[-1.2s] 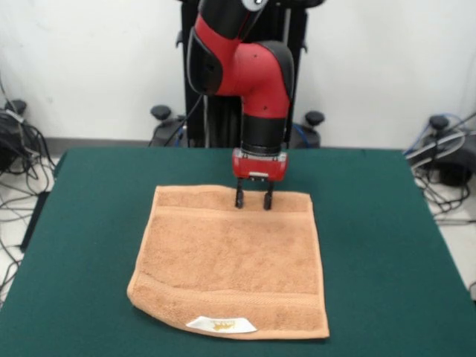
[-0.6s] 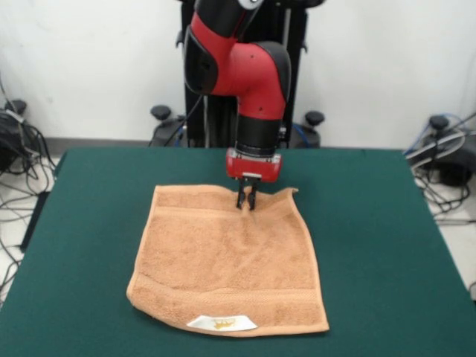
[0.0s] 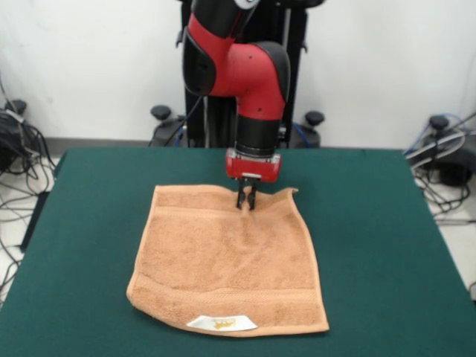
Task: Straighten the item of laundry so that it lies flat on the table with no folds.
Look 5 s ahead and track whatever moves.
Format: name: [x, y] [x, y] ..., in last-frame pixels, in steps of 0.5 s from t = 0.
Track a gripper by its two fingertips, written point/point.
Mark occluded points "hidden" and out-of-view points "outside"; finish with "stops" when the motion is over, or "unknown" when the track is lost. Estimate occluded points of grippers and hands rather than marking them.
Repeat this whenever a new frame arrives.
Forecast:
peach towel: [228, 263] [228, 263] [228, 263] [228, 263] [228, 263] [228, 263] [228, 263] [228, 263] [228, 263] [229, 262] [236, 247]
gripper: [247, 210]/[247, 210] [247, 210]/[247, 210] [247, 210]/[247, 210] [247, 210]/[247, 210] [247, 210]/[247, 210] [247, 210]/[247, 210] [248, 209]/[247, 209] [248, 209]/[247, 209] [248, 209]/[247, 209] [249, 208]/[248, 208] [257, 196]/[257, 196]

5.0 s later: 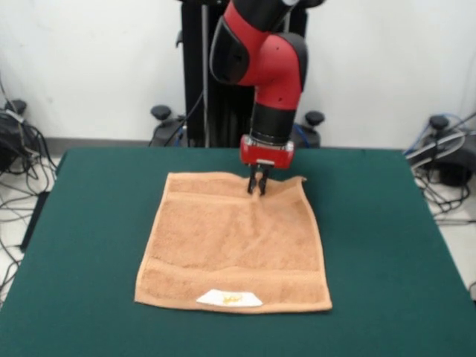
peach towel: [236, 247] [241, 224] [242, 221] stops
gripper: [257, 196]/[257, 196] [258, 176]/[258, 176] [258, 174]/[258, 174] [258, 174]/[258, 174] [258, 174]/[258, 174] [261, 173]/[243, 170] [261, 173]/[244, 169] [276, 130]/[258, 127] [257, 89]/[239, 84] [258, 98]/[239, 92] [271, 113]/[249, 108]

